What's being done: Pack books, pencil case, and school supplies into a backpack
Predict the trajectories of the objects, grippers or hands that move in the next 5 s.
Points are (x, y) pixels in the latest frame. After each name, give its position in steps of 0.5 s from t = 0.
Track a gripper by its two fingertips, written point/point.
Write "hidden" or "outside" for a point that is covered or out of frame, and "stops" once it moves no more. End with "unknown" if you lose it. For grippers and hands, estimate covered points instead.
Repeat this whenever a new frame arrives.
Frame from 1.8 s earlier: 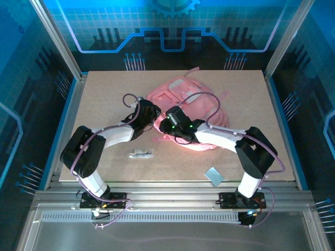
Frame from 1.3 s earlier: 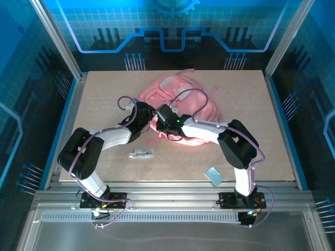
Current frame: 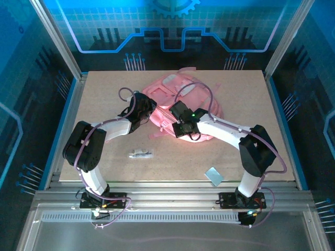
pink backpack: (182, 107) (181, 103) (180, 101) stops
robot's left gripper: (150, 99)/(150, 99) (151, 95)/(151, 95) (146, 90)/(152, 83) (154, 107)/(161, 98) (170, 111)/(170, 111) (168, 111)/(168, 111) (163, 112)/(163, 112) (164, 111)/(164, 111) (164, 117)/(169, 113) (164, 118)/(170, 114) (168, 123)/(174, 120)
robot's right gripper: (183, 130)/(183, 129) (189, 129)/(189, 129) (190, 130)/(190, 130) (186, 131)/(186, 131) (188, 131)/(189, 131) (200, 127)/(200, 127) (198, 127)/(201, 125) (181, 130)/(190, 127) (181, 125)/(190, 123) (184, 127)/(196, 125) (189, 119)/(193, 119)

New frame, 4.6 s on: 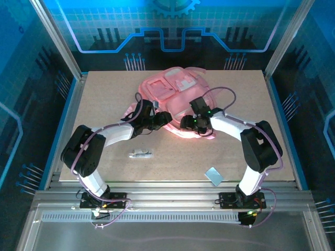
robot's left gripper: (165, 118)/(171, 115) (168, 123)/(174, 119) (167, 111)/(174, 104) (173, 107)/(176, 103) (178, 102)/(178, 102) (180, 102)/(180, 102) (180, 103)/(180, 103) (180, 103)/(180, 103) (179, 103)/(179, 103) (177, 103)/(177, 103) (171, 104)/(171, 104)
robot's right gripper: (185, 128)/(197, 127) (191, 115)/(191, 115) (191, 106)/(191, 106) (190, 107)/(191, 107) (190, 110)/(198, 110) (188, 118)/(199, 117) (190, 114)/(198, 112) (190, 116)/(197, 115) (194, 118)/(199, 117) (191, 119)/(193, 119) (199, 118)/(199, 118)

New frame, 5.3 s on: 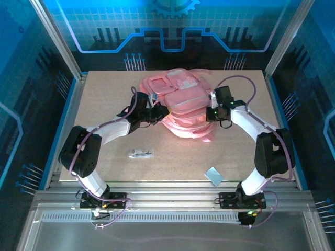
robot's left gripper: (168, 107)/(168, 107) (155, 95)/(158, 93) (141, 107)/(152, 98) (158, 111)/(162, 107) (165, 110)/(165, 110) (163, 108)/(163, 108) (157, 110)/(164, 103) (152, 116)/(155, 115) (158, 120)/(159, 120) (156, 120)/(163, 118) (172, 117)/(183, 117)
robot's right gripper: (211, 117)/(211, 116) (196, 123)/(196, 123) (172, 121)/(172, 121) (169, 124)/(169, 124) (183, 127)/(183, 127) (204, 114)/(204, 114) (196, 116)/(209, 107) (179, 110)/(192, 106) (171, 120)/(182, 116) (180, 122)/(191, 119) (186, 112)/(192, 111)

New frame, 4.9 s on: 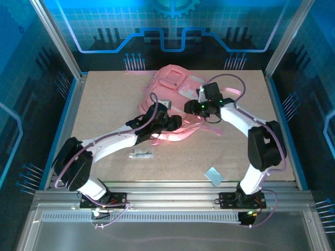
pink backpack: (174, 102) (174, 103) (174, 104) (176, 104) (176, 105) (175, 106) (174, 107) (173, 113) stops
robot's left gripper: (168, 115)/(178, 115) (174, 119)/(188, 119) (172, 119)/(184, 116) (173, 120)/(181, 119) (177, 122)/(177, 122) (164, 119)/(164, 119) (166, 118)/(166, 118) (183, 119)/(183, 119) (186, 120)/(186, 120) (178, 119)/(178, 119) (168, 119)/(168, 119)
robot's right gripper: (186, 112)/(194, 110) (186, 111)/(186, 111) (184, 112)/(185, 112) (186, 112)/(186, 112) (187, 113)/(187, 113) (185, 113)/(185, 113) (190, 106)/(191, 106) (198, 107)/(209, 109) (192, 114)/(196, 116) (193, 114)/(193, 114) (191, 110)/(191, 110)

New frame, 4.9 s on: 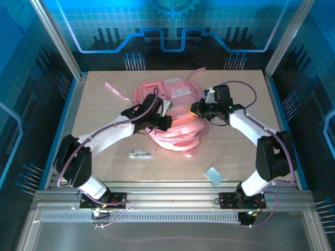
pink backpack: (172, 112) (172, 112) (173, 113) (174, 113) (174, 113) (173, 112) (173, 108) (174, 105) stops
robot's left gripper: (168, 119)/(168, 119) (171, 122)/(171, 122) (178, 125)/(178, 125) (181, 125)/(181, 125) (184, 127)/(184, 127) (174, 122)/(174, 122) (164, 122)/(164, 122) (152, 110)/(156, 110) (138, 109)/(156, 109) (158, 116)/(175, 114) (158, 119)/(175, 117)
robot's right gripper: (191, 110)/(192, 110) (192, 105)/(202, 107) (185, 116)/(194, 120) (185, 118)/(195, 122) (186, 125)/(191, 127) (186, 120)/(186, 120) (188, 118)/(188, 118) (185, 112)/(185, 112) (188, 118)/(202, 117) (209, 162)/(228, 160) (207, 174)/(227, 173)

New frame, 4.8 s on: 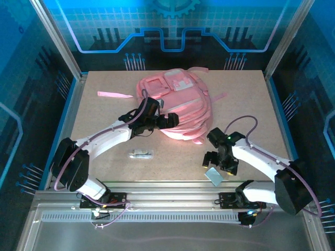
small light blue notepad: (214, 176) (214, 176) (204, 172) (199, 169) (199, 168) (201, 168) (209, 155) (220, 140) (228, 127) (225, 127) hidden
robot's left gripper: (159, 118)/(175, 116) (158, 119)/(174, 117) (156, 120)/(173, 118) (155, 119)/(172, 117) (155, 120)/(172, 117) (153, 120)/(170, 118) (151, 116)/(169, 116) (171, 103)/(187, 112) (182, 108)/(188, 114) (185, 107)/(185, 107) (183, 93)/(183, 93)
robot's right gripper: (209, 171)/(228, 170) (204, 174)/(223, 175) (196, 165)/(214, 166) (192, 161)/(210, 158) (193, 173)/(208, 165) (197, 172)/(208, 166) (200, 162)/(210, 159) (219, 132)/(229, 132) (225, 126)/(234, 127) (221, 125)/(229, 126) (200, 111)/(207, 111)

